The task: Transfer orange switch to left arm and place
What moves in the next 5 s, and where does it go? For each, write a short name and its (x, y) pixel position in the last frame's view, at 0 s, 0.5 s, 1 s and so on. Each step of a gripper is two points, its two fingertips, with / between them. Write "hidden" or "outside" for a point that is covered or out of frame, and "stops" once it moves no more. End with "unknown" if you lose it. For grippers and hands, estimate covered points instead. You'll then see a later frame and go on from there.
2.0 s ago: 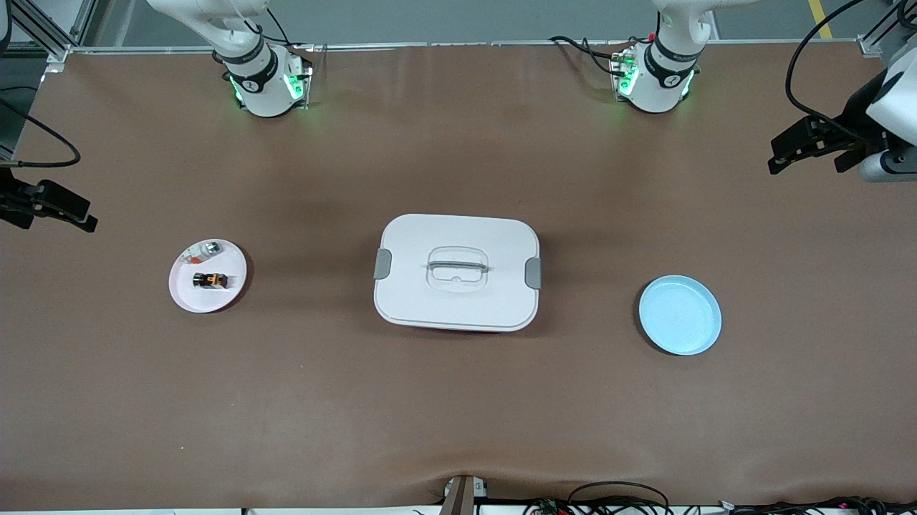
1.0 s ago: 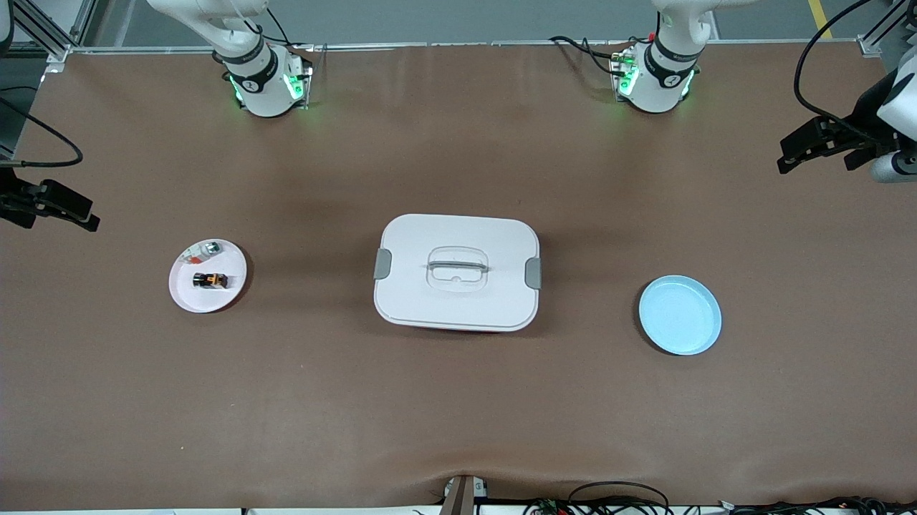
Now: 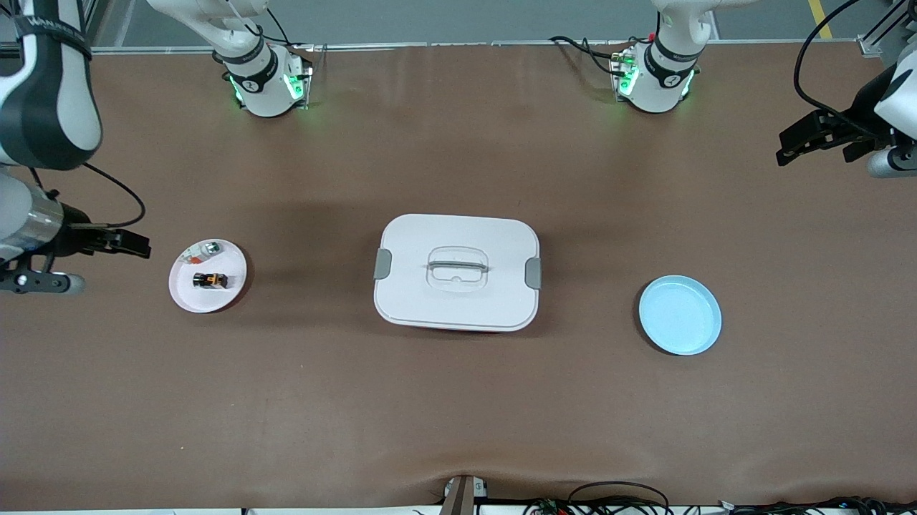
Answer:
black and orange switch: (211, 280) (211, 280) (211, 280) (211, 280) (211, 280) (211, 280) (211, 280) (209, 279) (205, 272) (198, 252) (211, 225)
robot's left gripper: (781, 161)/(842, 158) (781, 159)/(843, 156) (779, 159)/(841, 156) (779, 159)/(840, 156) (779, 161)/(841, 158) (777, 169)/(838, 166) (774, 174)/(835, 171) (774, 174)/(834, 172) (771, 175)/(832, 173) (763, 176)/(824, 175) (759, 181)/(819, 180)
robot's right gripper: (94, 250)/(146, 253) (135, 265)/(180, 268) (156, 273)/(196, 276) (172, 279)/(210, 282) (188, 278)/(225, 279) (191, 279)/(228, 280) (194, 278)/(230, 278) (199, 278)/(226, 277) (195, 273)/(222, 271) (170, 255)/(201, 253) (187, 219)/(220, 220)

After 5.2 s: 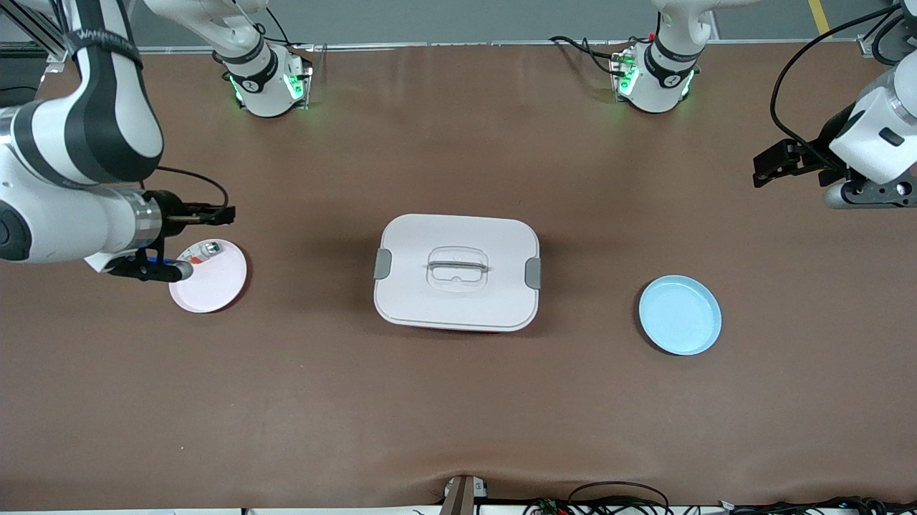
black and orange switch: (221, 215) (306, 184) (370, 174) (430, 168) (472, 165) (498, 167) (507, 167) stops
robot's left gripper: (757, 182)/(817, 181) (743, 192)/(802, 192) (733, 196)/(790, 197) (680, 177)/(727, 190) (601, 183)/(645, 205) (577, 182)/(607, 206) (540, 163)/(572, 184) (512, 161)/(544, 179) (494, 169)/(525, 185) (493, 171)/(522, 185) (489, 169)/(517, 183)
robot's right gripper: (200, 206)/(234, 209) (284, 167)/(317, 178) (374, 142)/(404, 160) (420, 140)/(445, 164) (477, 139)/(498, 167) (500, 146)/(517, 177) stops

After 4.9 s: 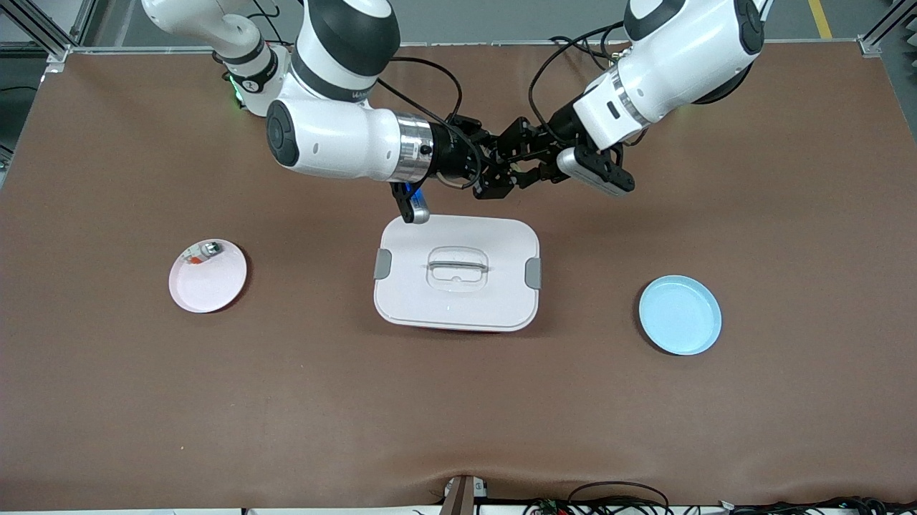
black and orange switch: (510, 167) (510, 167) (510, 167) (510, 167) (512, 168) (540, 183) (583, 207) (618, 230) (650, 252) (662, 271) (668, 283)
robot's left gripper: (490, 169)/(518, 183) (490, 171)/(511, 181) (492, 173)/(510, 181) (492, 173)/(510, 182) (493, 176)/(511, 183) (533, 195)/(551, 202) (573, 222)/(594, 228) (608, 248)/(629, 255) (641, 265)/(661, 275) (659, 275)/(677, 289) (668, 284)/(682, 300)
robot's right gripper: (506, 145)/(524, 176) (507, 147)/(524, 178) (508, 147)/(525, 179) (507, 147)/(525, 180) (502, 142)/(525, 184) (494, 150)/(515, 192) (456, 148)/(485, 184) (381, 162)/(414, 183) (284, 195)/(321, 200) (199, 218)/(241, 215) (153, 211)/(199, 209)

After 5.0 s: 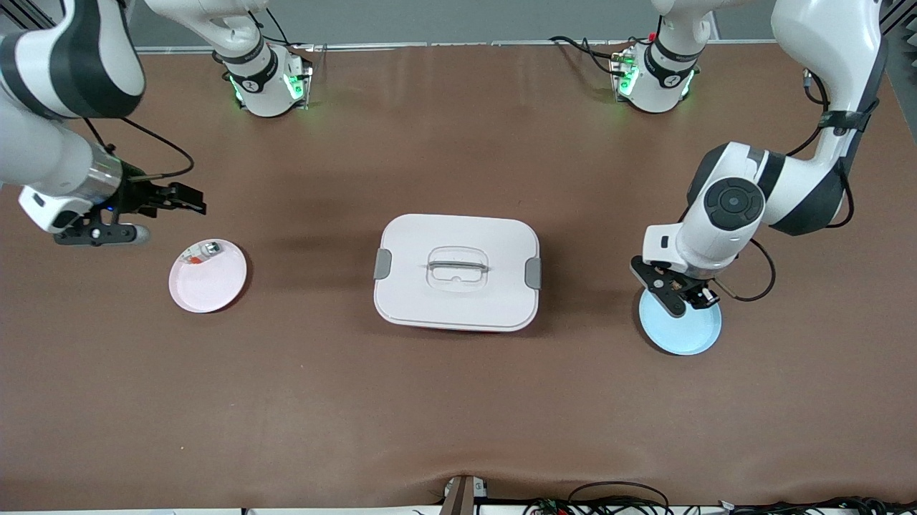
black and orange switch: (668, 282) (675, 297) (677, 303) (680, 309) stops
robot's left gripper: (668, 284)/(682, 299) (671, 294)/(680, 311) (689, 304)/(694, 322) (686, 307)/(689, 324) (678, 308)/(679, 325) (676, 305)/(675, 322) (675, 304)/(674, 329) (680, 307)/(686, 344) (702, 309)/(734, 346) (722, 322)/(772, 344) (725, 294)/(778, 291)
robot's right gripper: (156, 212)/(202, 209) (109, 201)/(161, 199) (70, 200)/(127, 198) (45, 197)/(105, 196) (43, 196)/(104, 195) (46, 197)/(106, 195) (58, 196)/(117, 193) (55, 177)/(113, 176) stops

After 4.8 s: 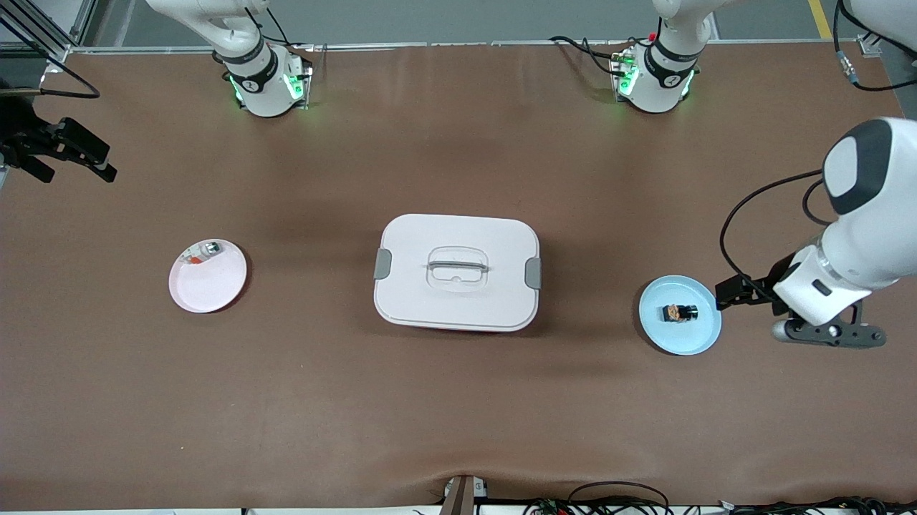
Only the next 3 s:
robot's left gripper: (720, 306)/(772, 311) (736, 263)/(790, 256) (801, 243)/(860, 233) (809, 203)/(866, 193) (803, 201)/(859, 191) (784, 180)/(844, 176) (785, 171)/(846, 168)

